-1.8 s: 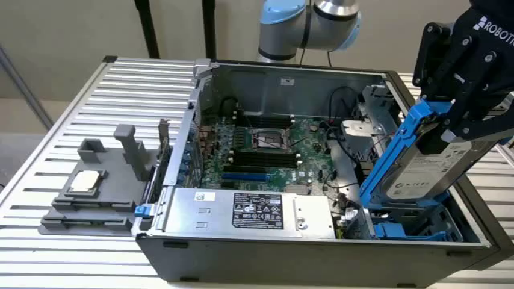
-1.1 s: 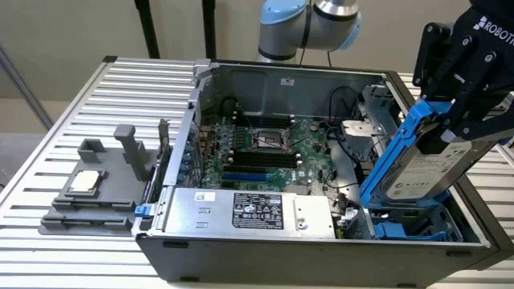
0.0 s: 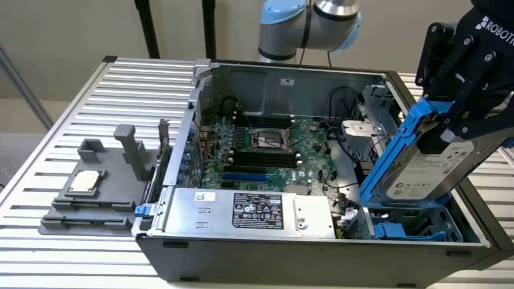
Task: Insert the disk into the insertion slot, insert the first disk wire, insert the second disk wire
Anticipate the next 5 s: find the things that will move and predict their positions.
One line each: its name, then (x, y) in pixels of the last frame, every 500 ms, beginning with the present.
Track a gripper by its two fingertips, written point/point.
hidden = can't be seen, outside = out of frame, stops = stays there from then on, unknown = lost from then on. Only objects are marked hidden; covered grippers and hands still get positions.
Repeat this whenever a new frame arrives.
hard disk in blue caddy: (431, 157) (441, 158) (447, 159) (448, 161) (447, 163) (446, 168) (444, 172) (443, 175) (442, 178) (441, 181) (440, 182)
gripper: (418, 134)/(429, 149) (427, 134)/(439, 150) (436, 135)/(448, 151) (437, 137)/(448, 153) (435, 140)/(446, 156) (433, 145)/(444, 161) (434, 149)/(445, 165) (434, 152)/(444, 169) (432, 154)/(442, 170) (431, 156)/(442, 173) (431, 158)/(441, 175)

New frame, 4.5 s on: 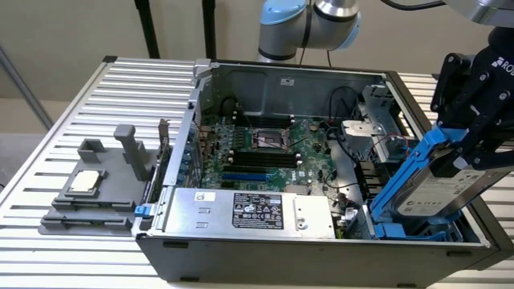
hard disk in blue caddy: (441, 181) (440, 182) (439, 183) (438, 184) (437, 185) (436, 186) (431, 191) (409, 213) (401, 222) stops
gripper: (431, 156)/(442, 173) (431, 158)/(441, 175) (429, 158)/(439, 175) (428, 159)/(438, 175) (427, 160)/(437, 176) (426, 161)/(435, 178) (424, 162)/(433, 179) (423, 163)/(432, 181) (421, 161)/(434, 184) (430, 161)/(443, 184) (443, 161)/(457, 184)

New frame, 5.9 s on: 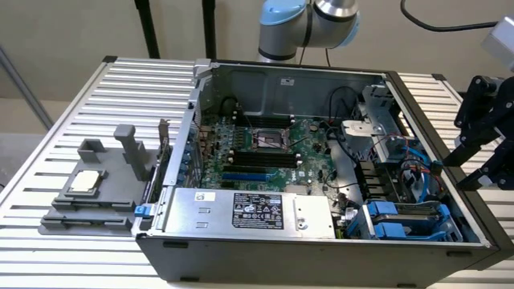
gripper: (453, 165)/(467, 187) (450, 168)/(463, 189) (450, 169)/(463, 191) (447, 173)/(459, 194) (440, 177)/(452, 198) (430, 180)/(441, 201) (423, 179)/(433, 199) (416, 174)/(427, 194) (409, 166)/(428, 200) (408, 169)/(427, 204) (412, 179)/(433, 217)

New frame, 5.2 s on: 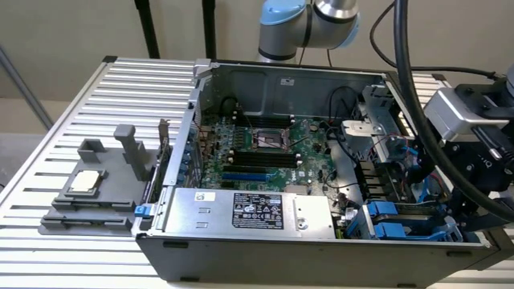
gripper: (414, 183)/(435, 221) (421, 187)/(443, 227) (427, 185)/(449, 225) (432, 188)/(454, 228) (433, 189)/(455, 229) (434, 192)/(452, 225) (434, 192)/(452, 223) (435, 194)/(450, 219) (436, 196)/(448, 215) (435, 199)/(444, 212) (437, 202)/(442, 208)

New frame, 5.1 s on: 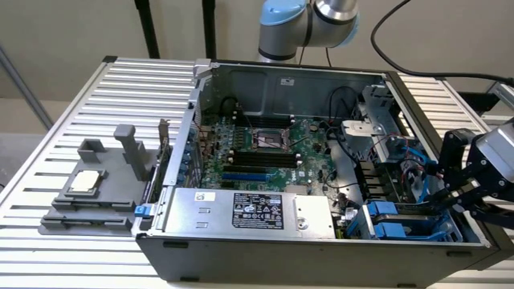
gripper: (437, 201)/(442, 208) (437, 202)/(441, 207) (432, 200)/(436, 205) (418, 199)/(421, 204) (415, 200)/(419, 205) (416, 200)/(419, 206) stops

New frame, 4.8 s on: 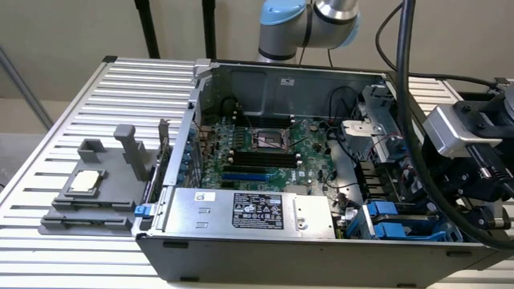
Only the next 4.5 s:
gripper: (418, 204)/(420, 209) (418, 204)/(420, 209) (418, 203)/(420, 208) (418, 204)/(420, 209) (418, 206)/(420, 211) (417, 205)/(419, 210) (417, 205)/(419, 211) (421, 197)/(425, 207) (430, 188)/(435, 198) (439, 177)/(445, 188)

